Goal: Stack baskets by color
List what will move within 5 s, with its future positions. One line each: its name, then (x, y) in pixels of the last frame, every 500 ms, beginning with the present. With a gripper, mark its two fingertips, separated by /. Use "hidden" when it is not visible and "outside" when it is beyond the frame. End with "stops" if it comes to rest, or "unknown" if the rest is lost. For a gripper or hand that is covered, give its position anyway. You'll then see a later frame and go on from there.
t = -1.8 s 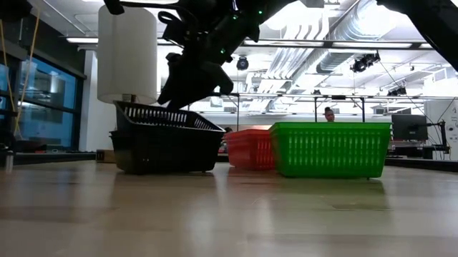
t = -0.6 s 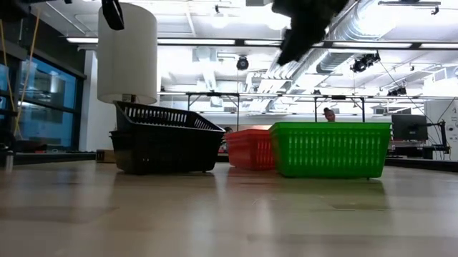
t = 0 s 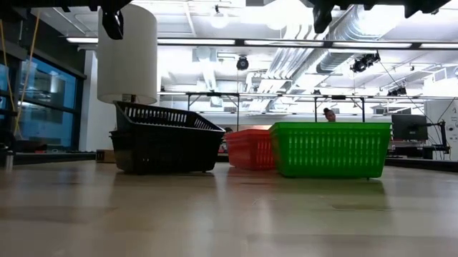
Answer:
black plastic basket: (169, 130) (169, 130) (168, 139) (167, 145) stops
robot's left gripper: outside outside (187, 65)/(187, 65) (168, 29)/(168, 29) (132, 127)/(132, 127) (119, 150)/(119, 150) (127, 125)/(127, 125) (154, 62)/(154, 62) (154, 67)/(154, 67) stops
robot's right gripper: outside outside outside outside outside outside (287, 8)/(287, 8) (332, 109)/(332, 109) (315, 143)/(315, 143) (313, 143)/(313, 143) (303, 146)/(303, 146)

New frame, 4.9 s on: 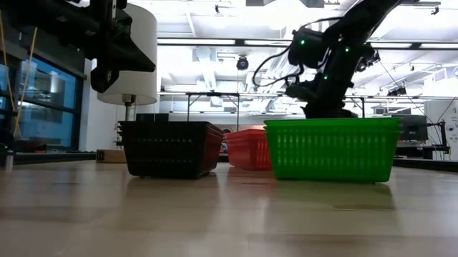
stack of red plastic baskets: (255, 149) (251, 149) (246, 149) stops
robot's left gripper: (154, 69)/(154, 69) (153, 71)/(153, 71) (153, 72)/(153, 72) (153, 72)/(153, 72) (153, 72)/(153, 72) (153, 72)/(153, 72) outside outside outside outside (122, 14)/(122, 14)
robot's right gripper: (307, 142)/(307, 142) (284, 148)/(284, 148) (286, 104)/(286, 104) (379, 76)/(379, 76) (383, 138)/(383, 138) (391, 148)/(391, 148) (319, 9)/(319, 9) outside (309, 5)/(309, 5) outside outside

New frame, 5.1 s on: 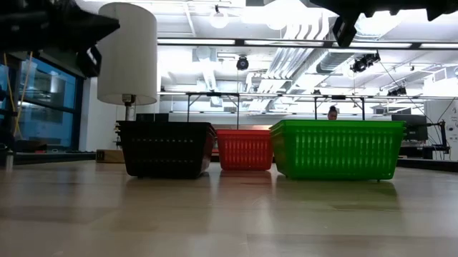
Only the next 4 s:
robot's left gripper: (120, 21)/(120, 21) (110, 38)/(110, 38) (112, 55)/(112, 55) stops
robot's right gripper: outside (310, 1)/(310, 1) (310, 2)/(310, 2) (346, 18)/(346, 18) (363, 38)/(363, 38) (360, 71)/(360, 71) stops

